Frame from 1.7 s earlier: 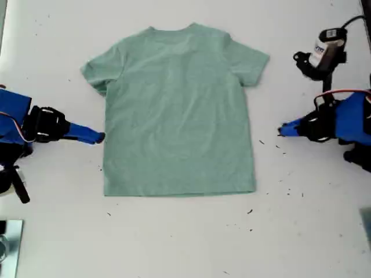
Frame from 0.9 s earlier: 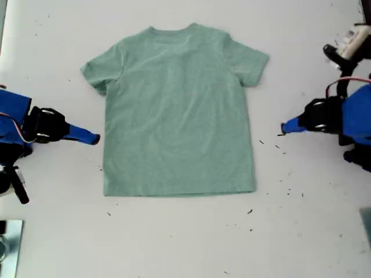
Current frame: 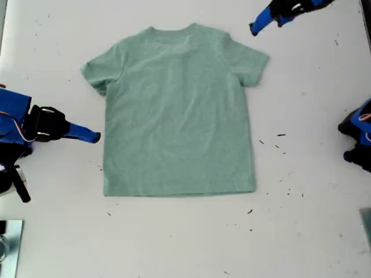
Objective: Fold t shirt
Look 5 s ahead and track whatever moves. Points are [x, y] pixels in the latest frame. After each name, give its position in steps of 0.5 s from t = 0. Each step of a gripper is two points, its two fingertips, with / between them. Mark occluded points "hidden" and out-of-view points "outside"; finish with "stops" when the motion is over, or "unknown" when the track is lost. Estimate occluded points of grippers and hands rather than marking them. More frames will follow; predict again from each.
green t-shirt: [177, 108] [177, 108] [177, 108] [178, 108] [182, 109] [187, 109] [191, 109] stops
robot's left gripper: [98, 141]/[98, 141] [98, 141]/[98, 141] [98, 141]/[98, 141] [98, 141]/[98, 141] [98, 141]/[98, 141] [98, 140]/[98, 140] [98, 140]/[98, 140] [99, 139]/[99, 139] [99, 132]/[99, 132] [101, 40]/[101, 40] [106, 10]/[128, 10]
robot's right gripper: [278, 21]/[258, 26] [273, 56]/[249, 61] [273, 24]/[247, 30] [272, 50]/[249, 57] [274, 52]/[274, 52] [237, 41]/[237, 41] [207, 71]/[186, 77] [287, 92]/[284, 92] [291, 122]/[289, 122] stops

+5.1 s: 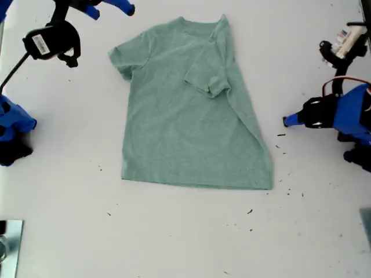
robot's left gripper: [107, 11]/[129, 11] [114, 48]/[135, 48] [125, 49]/[126, 49] [150, 28]/[151, 28] [203, 70]/[204, 70] [155, 22]/[162, 22] [104, 112]/[104, 112] stops
robot's right gripper: [291, 122]/[289, 122] [290, 122]/[289, 122] [290, 124]/[288, 124] [290, 124]/[288, 124] [290, 124]/[288, 124] [290, 124]/[288, 124] [290, 124]/[288, 124] [295, 121]/[293, 122] [272, 127]/[247, 136] [271, 147]/[249, 155] [264, 153]/[263, 153]

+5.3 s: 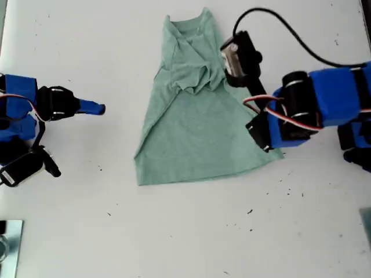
green t-shirt: [198, 114] [191, 110] [189, 109] [188, 109] [188, 109] [188, 109] [188, 109] [188, 109] [183, 111] [180, 109] [185, 103]
robot's left gripper: [105, 112]/[105, 112] [105, 111]/[105, 111] [104, 111]/[104, 111] [104, 111]/[104, 111] [104, 112]/[104, 112] [107, 142]/[107, 142] [134, 153]/[155, 160] [123, 148]/[148, 154] [141, 158]/[143, 158] [142, 138]/[142, 139] [190, 155]/[192, 156]
robot's right gripper: [265, 138]/[264, 138] [215, 145]/[215, 145] [210, 156]/[189, 165] [243, 129]/[224, 138] [288, 129]/[286, 130] [286, 128]/[284, 129] stops

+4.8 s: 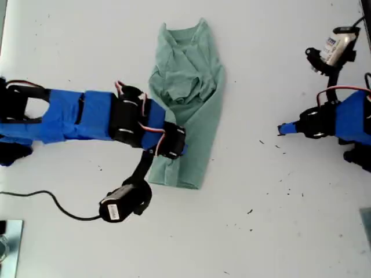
green t-shirt: [185, 103] [185, 103] [185, 103] [185, 103] [185, 103] [185, 103] [185, 112] [184, 127] [182, 97] [181, 77] [182, 71]
robot's left gripper: [184, 150]/[184, 150] [185, 149]/[202, 158] [119, 115]/[120, 115] [102, 137]/[102, 137] [131, 140]/[135, 141] [155, 159]/[178, 168] [164, 168]/[168, 170] [165, 196]/[165, 196] [176, 116]/[177, 117] [165, 52]/[180, 53] [81, 11]/[84, 7]
robot's right gripper: [285, 129]/[283, 130] [285, 129]/[283, 130] [285, 129]/[283, 130] [285, 129]/[283, 130] [272, 131]/[268, 131] [220, 154]/[195, 163] [206, 169]/[196, 173] [217, 181]/[216, 182] [201, 103]/[200, 103] [197, 40]/[178, 45] [275, 28]/[263, 25]

